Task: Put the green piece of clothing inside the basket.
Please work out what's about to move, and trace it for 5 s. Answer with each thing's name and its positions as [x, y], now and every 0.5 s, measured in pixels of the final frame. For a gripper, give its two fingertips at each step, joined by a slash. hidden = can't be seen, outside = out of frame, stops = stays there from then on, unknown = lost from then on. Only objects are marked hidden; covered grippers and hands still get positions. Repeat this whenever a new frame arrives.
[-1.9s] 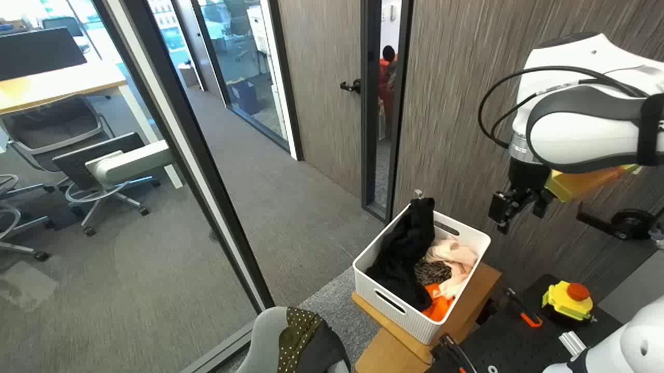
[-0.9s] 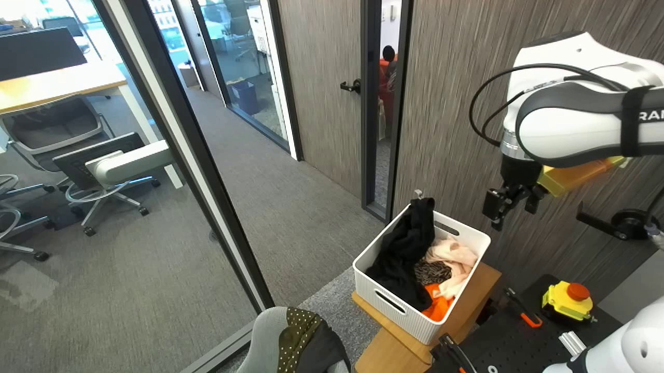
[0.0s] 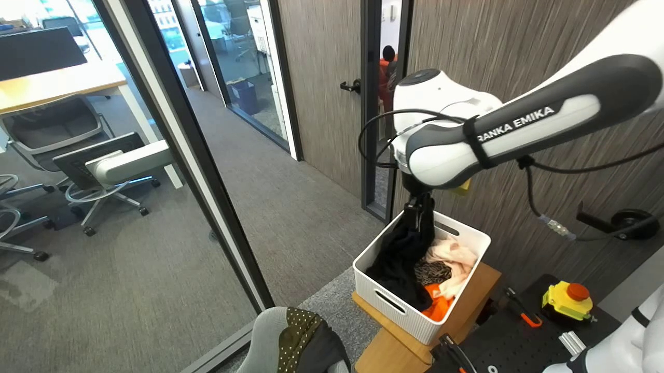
gripper: [425, 205]/[415, 230] [383, 219]/[382, 245] [351, 238]/[358, 265] [327, 273]/[342, 300] [310, 306]/[328, 335] [295, 323]/[313, 351] [285, 320]/[301, 346] [285, 318]/[298, 343] [281, 323]/[294, 348] [283, 328]/[296, 353] [283, 328]/[296, 353]

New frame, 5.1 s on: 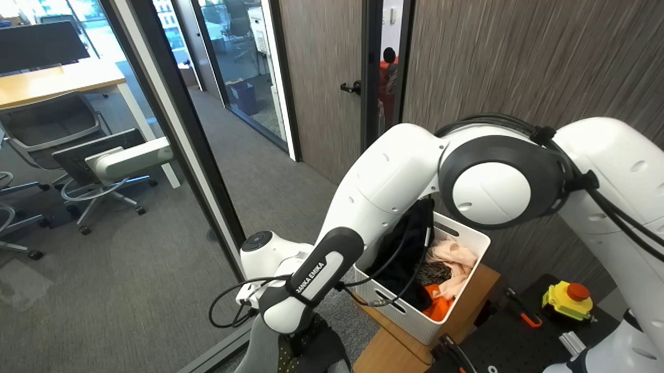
olive green polka-dot cloth: [297, 336] [297, 336] [296, 337] [295, 338] [295, 338] [300, 316] [328, 256] [377, 225] [417, 208] [434, 218] [436, 237]
gripper: [283, 329]/[297, 353] [286, 334]/[296, 352] [292, 344]/[294, 348] [294, 345]/[295, 346] [296, 338]/[297, 340] [298, 305]/[299, 306] [323, 249]/[324, 250] [371, 209]/[371, 210] [421, 189]/[421, 190] [438, 204]/[438, 205] [436, 230]/[436, 231]

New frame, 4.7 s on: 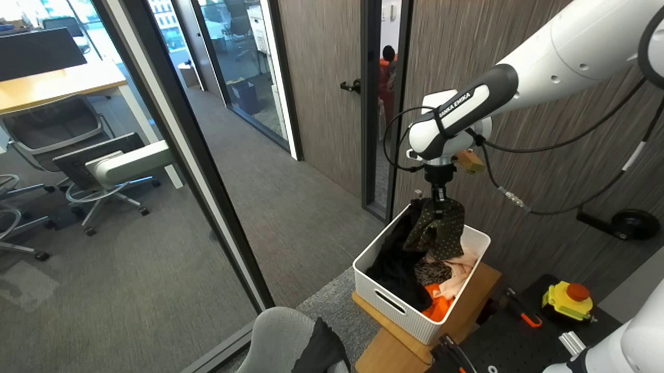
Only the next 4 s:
olive green polka-dot cloth: [437, 228] [435, 245] [434, 256] [435, 261] stops
gripper: [439, 217]/[439, 218] [432, 241]/[432, 242] [428, 252]/[428, 253] [426, 251]/[427, 254] [428, 238]/[429, 248] [453, 218]/[446, 231] [480, 210]/[463, 225] [508, 206]/[483, 222] [516, 207]/[490, 221]

